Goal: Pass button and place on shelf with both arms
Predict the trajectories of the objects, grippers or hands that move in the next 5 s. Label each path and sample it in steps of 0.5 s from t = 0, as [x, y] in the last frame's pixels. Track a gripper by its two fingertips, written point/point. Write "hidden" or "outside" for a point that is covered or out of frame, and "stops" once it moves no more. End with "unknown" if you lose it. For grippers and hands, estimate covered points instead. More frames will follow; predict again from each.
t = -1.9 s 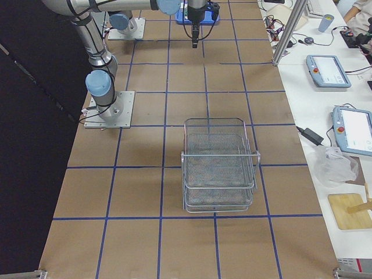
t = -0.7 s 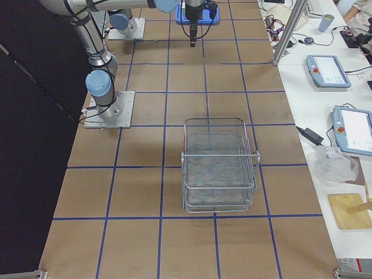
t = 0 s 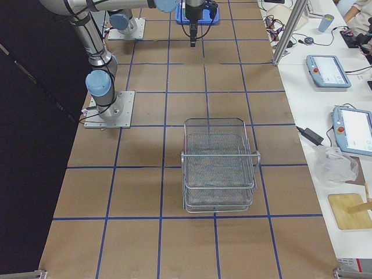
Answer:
robot's left gripper: outside outside outside outside outside outside [199, 4]/[210, 4] [197, 9]/[207, 9] [196, 13]/[206, 12] [195, 14]/[206, 14] [195, 16]/[205, 16]

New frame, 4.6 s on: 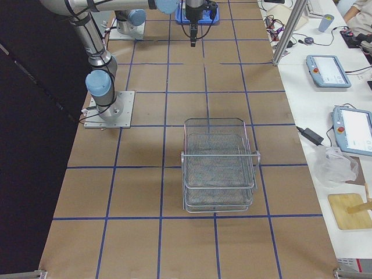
red-capped push button with blue base: hidden hidden hidden hidden hidden hidden hidden [209, 23] [206, 31] [202, 35] [200, 35]
robot's left gripper: [195, 14]/[206, 14] [195, 16]/[205, 16] [198, 17]/[203, 17] [198, 16]/[203, 16] [201, 11]/[206, 11] [207, 12]/[212, 11] [207, 17]/[213, 17] [205, 26]/[212, 26] [200, 33]/[207, 32] [198, 35]/[205, 34] [194, 35]/[202, 35]
robot's right gripper: [194, 36]/[193, 47] [194, 36]/[193, 47] [194, 36]/[193, 47] [194, 36]/[193, 47] [193, 36]/[193, 47] [191, 36]/[190, 47] [192, 30]/[191, 43] [188, 28]/[194, 41] [184, 27]/[196, 37] [183, 32]/[199, 35] [187, 37]/[204, 37]

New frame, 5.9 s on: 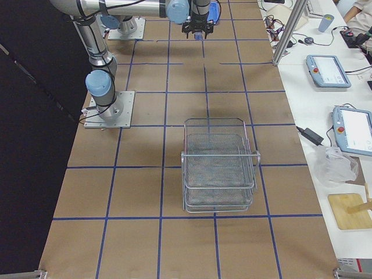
red-capped push button with blue base: [198, 35] [198, 34] [199, 33] [199, 33] [199, 32] [202, 40] [205, 68] [209, 102] [208, 116] [207, 127] [206, 134]
robot's left gripper: [194, 34]/[201, 34] [193, 33]/[201, 33] [193, 32]/[200, 32] [193, 31]/[200, 31] [191, 28]/[204, 27] [195, 25]/[210, 23] [203, 19]/[217, 15] [200, 6]/[212, 7] outside outside outside
robot's right gripper: [188, 38]/[205, 39] [189, 37]/[204, 38] [195, 37]/[202, 38] [195, 37]/[202, 37] [195, 37]/[202, 37] [196, 42]/[203, 42] [203, 67]/[211, 67] [205, 107]/[213, 107] [203, 131]/[212, 131] [200, 134]/[212, 134] [193, 117]/[213, 121]

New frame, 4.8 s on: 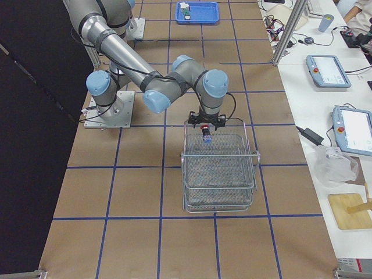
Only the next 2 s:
robot's right gripper: [195, 127]/[215, 130] [191, 90]/[208, 98] [189, 56]/[203, 66] [195, 41]/[201, 53] [198, 40]/[198, 53]

